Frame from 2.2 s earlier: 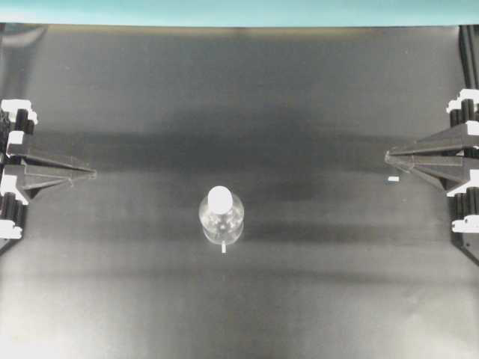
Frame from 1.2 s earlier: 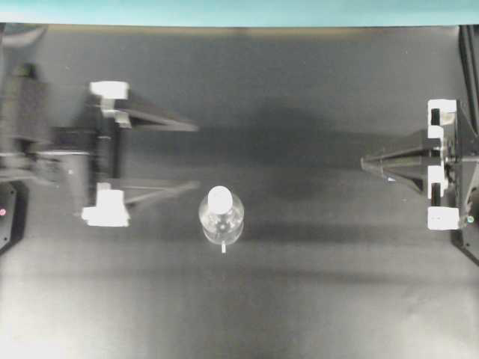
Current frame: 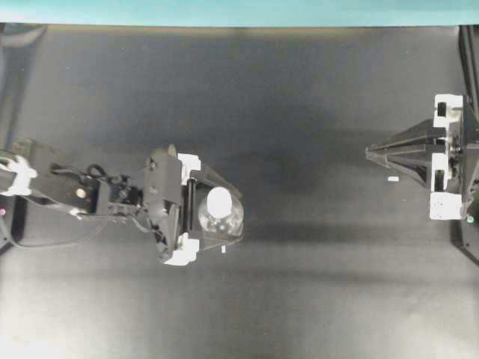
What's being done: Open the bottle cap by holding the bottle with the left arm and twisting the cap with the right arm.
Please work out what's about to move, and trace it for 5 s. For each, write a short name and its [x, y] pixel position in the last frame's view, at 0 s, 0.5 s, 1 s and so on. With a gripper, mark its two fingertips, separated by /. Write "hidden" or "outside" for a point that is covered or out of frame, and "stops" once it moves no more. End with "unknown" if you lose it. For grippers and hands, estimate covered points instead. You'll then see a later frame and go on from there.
left gripper: [242, 195]/[242, 239] [239, 202]/[240, 244] [237, 204]/[239, 242] stops
right gripper: [366, 151]/[366, 156] [367, 156]/[367, 161] [360, 179]/[361, 185] [306, 182]/[294, 195] [252, 186]/[226, 205] [235, 191]/[210, 207] [231, 193]/[210, 208] [228, 194]/[212, 209] [223, 193]/[216, 211] [215, 193]/[222, 212] [211, 193]/[225, 212]

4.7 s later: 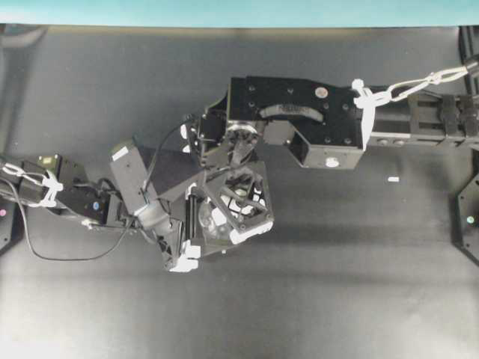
right gripper: [212, 194]/[224, 211] [211, 192]/[226, 212] [208, 187]/[232, 216] [223, 162]/[245, 212] [235, 176]/[219, 203] [239, 187]/[210, 211] [237, 192]/[211, 216] [231, 195]/[213, 213] [228, 194]/[217, 213] [220, 194]/[223, 215] [216, 197]/[226, 214]

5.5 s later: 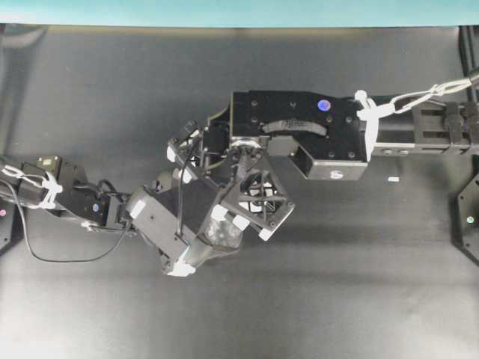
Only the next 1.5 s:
right gripper: [212, 200]/[230, 214] [212, 199]/[231, 213] [206, 193]/[239, 218] [221, 179]/[254, 207]

